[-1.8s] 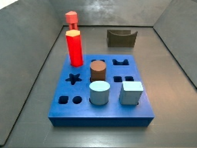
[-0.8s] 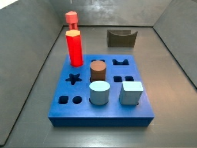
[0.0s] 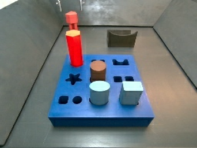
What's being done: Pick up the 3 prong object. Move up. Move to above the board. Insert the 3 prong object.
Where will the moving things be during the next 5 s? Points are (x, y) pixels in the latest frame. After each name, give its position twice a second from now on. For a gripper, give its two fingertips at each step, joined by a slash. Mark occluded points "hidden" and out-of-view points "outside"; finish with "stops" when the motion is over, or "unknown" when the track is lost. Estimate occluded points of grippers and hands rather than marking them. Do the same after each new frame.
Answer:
red three-prong peg: (72, 23) (72, 23) (72, 23) (72, 23) (72, 21) (70, 20) (70, 15) (70, 7) (70, 0) hidden hidden
gripper: (80, 10)/(63, 11) (81, 17)/(64, 18) (80, 19)/(64, 20) (75, 20)/(68, 20) (76, 19)/(68, 19) (74, 18)/(66, 19) (74, 12)/(66, 13) (74, 3)/(66, 3) outside outside outside

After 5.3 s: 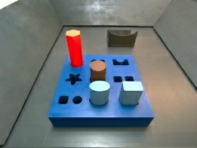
red three-prong peg: hidden hidden hidden hidden (91, 3) (94, 15) (94, 30) (95, 35) (95, 42) (95, 46) (95, 47)
gripper: outside outside outside outside outside (102, 13)/(88, 10) (99, 32)/(89, 26) (100, 33)/(91, 28) (101, 41)/(92, 36) (100, 45)/(91, 40) (99, 46)/(91, 41)

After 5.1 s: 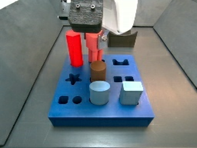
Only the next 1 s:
red three-prong peg: (95, 47) (97, 55) (99, 59)
gripper: (99, 46)/(91, 41) (104, 52)/(96, 46) (104, 61)/(96, 56)

